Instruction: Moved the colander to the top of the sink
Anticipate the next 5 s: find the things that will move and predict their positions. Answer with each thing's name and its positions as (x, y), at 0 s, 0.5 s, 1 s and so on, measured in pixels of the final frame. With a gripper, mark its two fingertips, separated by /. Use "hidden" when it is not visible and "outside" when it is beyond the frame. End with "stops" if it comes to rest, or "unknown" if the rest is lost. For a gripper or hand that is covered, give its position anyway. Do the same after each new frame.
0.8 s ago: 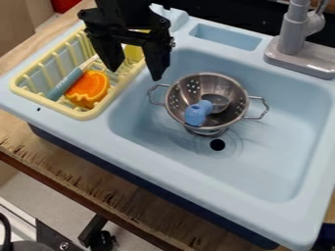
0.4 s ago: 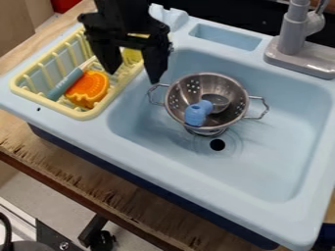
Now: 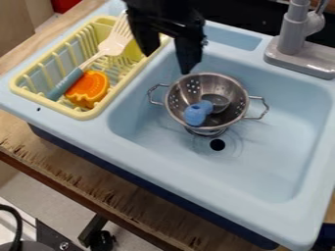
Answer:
metal colander: (207, 104) (207, 104) (207, 104) (207, 104) (206, 105) (204, 106) (203, 107) (209, 112) (217, 96) (197, 55) (189, 27)
blue-handled scoop: (206, 109) (206, 109) (206, 109) (206, 109) (205, 109) (203, 109) (200, 110) (206, 113) (211, 97) (188, 54) (176, 24)
black robot gripper: (148, 56)/(185, 74) (170, 74)/(205, 98) (191, 93)/(224, 122) (213, 112)/(244, 146) (217, 119)/(240, 148) (216, 123)/(230, 144) (215, 128)/(221, 139) (222, 134)/(227, 145) (231, 120)/(236, 130) (209, 77)/(212, 87) (193, 49)/(194, 59)

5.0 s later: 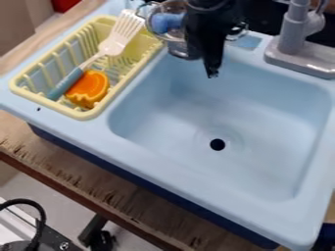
metal colander: (189, 27) (201, 19) (214, 15) (217, 14) (219, 13) stops
blue-handled scoop: (176, 24) (189, 17) (202, 13) (206, 11) (209, 11) (211, 12) (213, 12) hidden (213, 12) stops
black robot gripper: (193, 49)/(194, 59) (201, 41)/(202, 50) (212, 36)/(214, 45) (215, 34)/(217, 43) (216, 32)/(218, 45) (212, 30)/(215, 52) (206, 42)/(210, 72) (192, 73)/(205, 107) (174, 86)/(212, 110) (163, 77)/(211, 89) (151, 66)/(201, 73)

